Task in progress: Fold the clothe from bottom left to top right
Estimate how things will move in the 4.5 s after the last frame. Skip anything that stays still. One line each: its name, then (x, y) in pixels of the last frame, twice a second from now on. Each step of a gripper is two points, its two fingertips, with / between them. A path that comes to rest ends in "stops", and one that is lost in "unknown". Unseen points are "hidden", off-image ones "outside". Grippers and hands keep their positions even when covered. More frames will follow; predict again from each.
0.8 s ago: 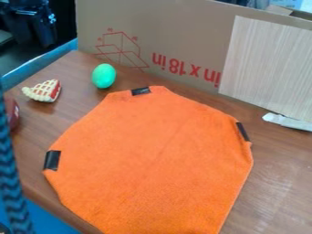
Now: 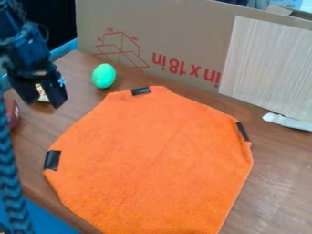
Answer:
orange cloth: (151, 166) (151, 166) (151, 166) (147, 166) (140, 167) (134, 168) (146, 167) (160, 166) (174, 158) (182, 153)
black robot gripper: (29, 104)/(57, 108) (30, 130)/(59, 131) (32, 156)/(62, 155) (33, 165)/(57, 164) (33, 164)/(49, 163) (34, 162)/(41, 163) (77, 146)/(84, 146) (131, 130)/(140, 129) (184, 125)/(193, 124) (210, 127)/(224, 126)

